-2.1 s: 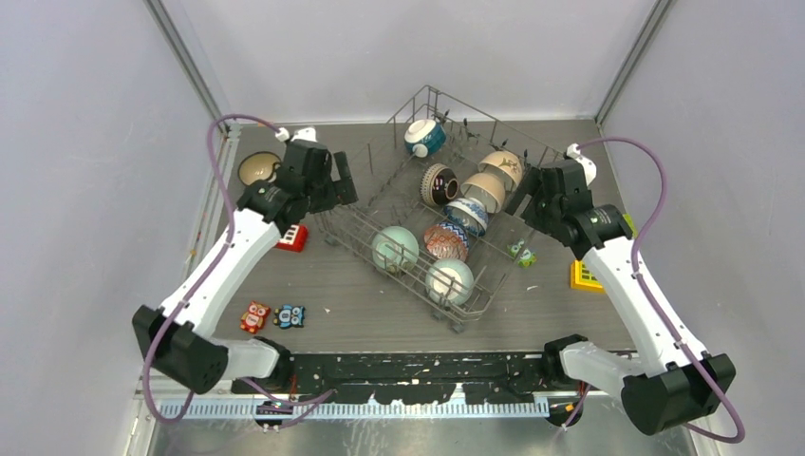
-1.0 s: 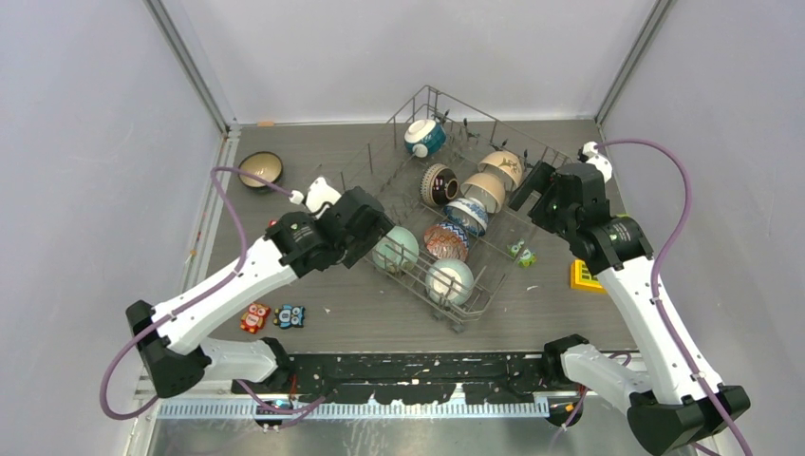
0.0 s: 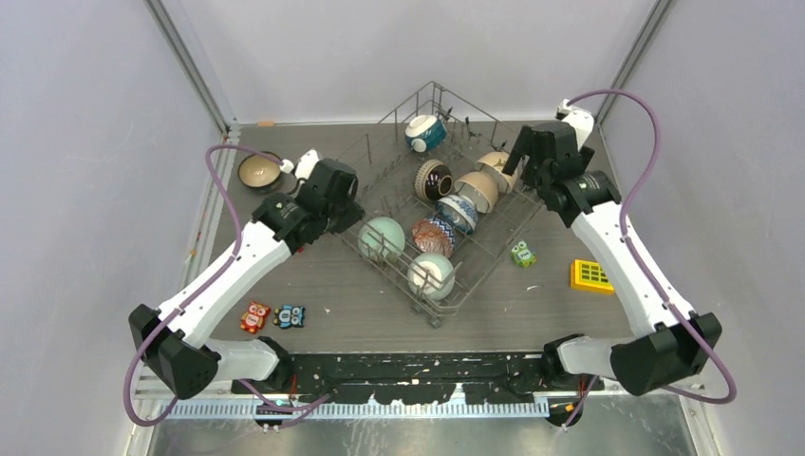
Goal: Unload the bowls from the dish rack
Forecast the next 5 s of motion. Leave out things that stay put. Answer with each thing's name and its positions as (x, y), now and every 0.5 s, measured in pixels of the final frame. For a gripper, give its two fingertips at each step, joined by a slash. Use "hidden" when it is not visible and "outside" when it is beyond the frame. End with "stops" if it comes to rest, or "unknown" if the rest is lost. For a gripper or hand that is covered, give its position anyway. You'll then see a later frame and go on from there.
pale green bowl with white foot: (430, 276) (420, 273) (414, 272) (404, 270) (386, 266) (372, 253) (368, 240) stops
mint green bowl: (381, 239) (374, 234) (370, 231) (367, 226) (364, 216) (363, 202) (366, 189) stops
robot's left gripper: (356, 214)/(360, 211) (346, 209)/(352, 207) (343, 209)/(351, 206) (335, 196)/(343, 194) (333, 179)/(339, 179) (338, 159)/(341, 159) (345, 144)/(348, 144) (345, 139)/(348, 138) (338, 143)/(363, 139) (317, 167)/(344, 162) (308, 211)/(334, 207)
robot's right gripper: (516, 162)/(556, 176) (519, 146)/(556, 154) (516, 149)/(546, 151) (534, 160)/(546, 160) (547, 190)/(559, 194) (547, 207)/(557, 214) (546, 213)/(554, 220) (537, 210)/(550, 222) (528, 208)/(560, 232) (492, 182)/(523, 197) (400, 188)/(427, 199)

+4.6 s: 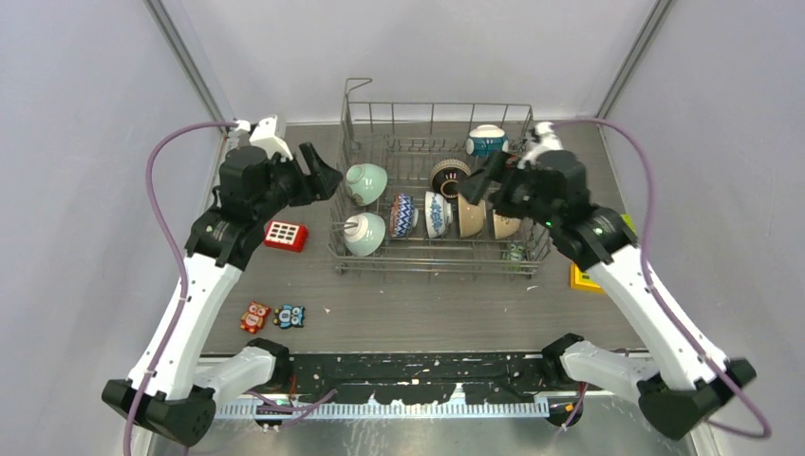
pale green bowl with white foot: (365, 234) (365, 234) (365, 234) (365, 234) (365, 234) (365, 234) (364, 234) (362, 232) (359, 229) (355, 224) (353, 222)
robot's left gripper: (314, 178)/(341, 174) (306, 217)/(332, 211) (308, 230)/(332, 222) (310, 233)/(334, 225) (310, 234)/(334, 225) (311, 236)/(335, 227) (311, 237)/(335, 228) stops
robot's right gripper: (456, 186)/(487, 196) (391, 189)/(418, 201) (378, 204)/(406, 217) (368, 215)/(394, 230) (364, 224)/(391, 238) (361, 230)/(385, 244) (363, 230)/(380, 242) (362, 226)/(378, 237) (362, 221)/(373, 230) (359, 215)/(367, 223) (357, 215)/(364, 222)

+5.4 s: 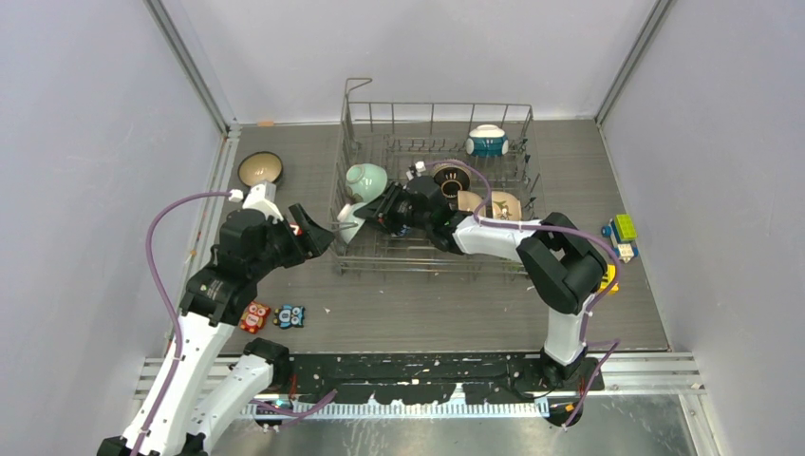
pale green bowl with white foot: (352, 222) (355, 225) (362, 222) (382, 206) (412, 175) (438, 177) (417, 241) (406, 297) (402, 315) stops
robot's left gripper: (308, 243)/(332, 234) (307, 243)/(331, 234) (307, 242)/(331, 234) (305, 239)/(329, 230) (297, 233)/(322, 225) (282, 227)/(311, 220) (298, 233)/(333, 231) (320, 259)/(350, 266) (360, 273)/(392, 293) (360, 281)/(385, 298) (370, 296)/(385, 308)
robot's right gripper: (355, 214)/(360, 219) (354, 214)/(354, 214) (359, 214)/(360, 215) (383, 196)/(383, 196) (412, 165)/(412, 165) (437, 180)/(438, 180) (404, 293)/(405, 292) (406, 334)/(406, 333) stops

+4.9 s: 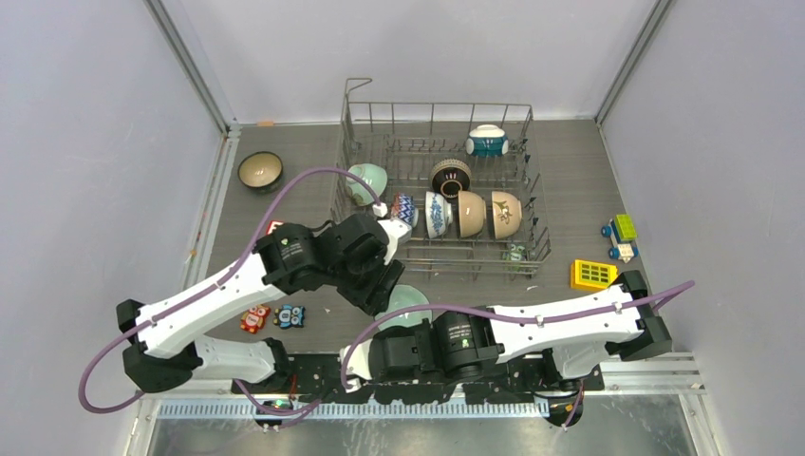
pale green bowl with white foot: (402, 311) (399, 310) (384, 298) (343, 259) (296, 223) (263, 227) (238, 231) (238, 225) (240, 219) stops
robot's left gripper: (368, 292)/(386, 307) (373, 303)/(381, 310) (380, 302)/(381, 302) (339, 262)/(340, 262) (269, 226)/(270, 225) (239, 239)/(239, 238) (229, 257)/(230, 256) (232, 251)/(232, 250) (233, 237)/(233, 236) stops
robot's right gripper: (409, 339)/(408, 338) (405, 338)/(405, 337) (401, 358)/(395, 326) (390, 360)/(396, 307) (382, 325)/(404, 280) (424, 310)/(448, 273) (427, 314)/(451, 278) (438, 307)/(463, 273) stops

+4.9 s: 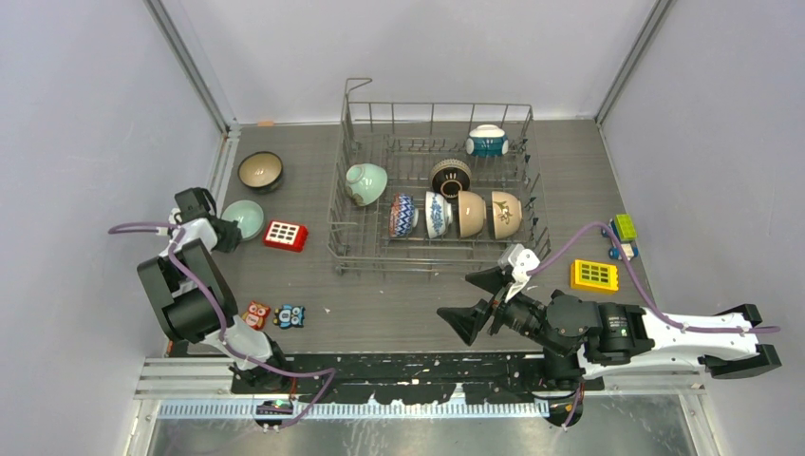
robot's left gripper: (237, 241)/(238, 239) (235, 249)/(241, 231) (243, 207)/(259, 175) (276, 209)/(298, 183) (277, 232)/(300, 207) (287, 235)/(311, 213) (288, 236)/(312, 214) stops
robot's right gripper: (437, 308)/(463, 276) (438, 307)/(465, 276) (414, 249)/(452, 220) (391, 155)/(422, 164) (374, 142)/(400, 158) (379, 154)/(404, 166) (371, 160)/(395, 172) (367, 165)/(389, 179) (362, 172)/(381, 186) stops

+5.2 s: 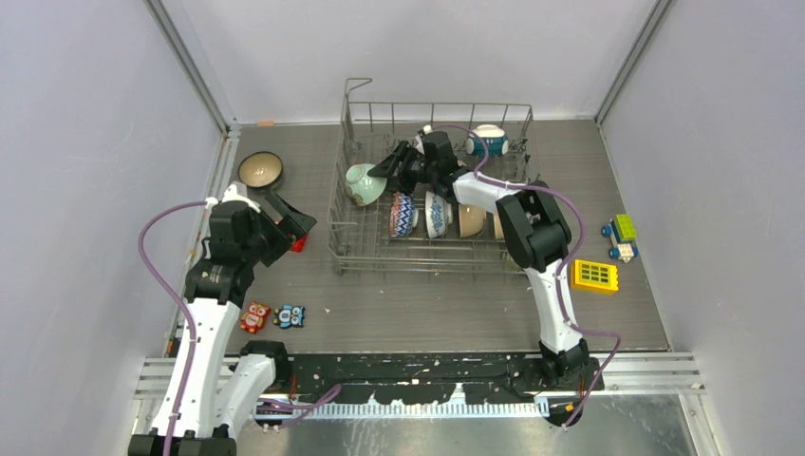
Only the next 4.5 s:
mint green bowl: (366, 184) (364, 181) (360, 176) (361, 177) (361, 177) (361, 177) (361, 177) (361, 177) (361, 174) (389, 155)
robot's right gripper: (367, 175)/(377, 186) (368, 168)/(377, 180) (362, 157)/(370, 167) (354, 156)/(365, 168) (351, 174)/(364, 179) (351, 179)/(363, 182) (349, 179)/(356, 180) (350, 175)/(351, 176) (356, 169)/(357, 170) (382, 149)/(383, 149)

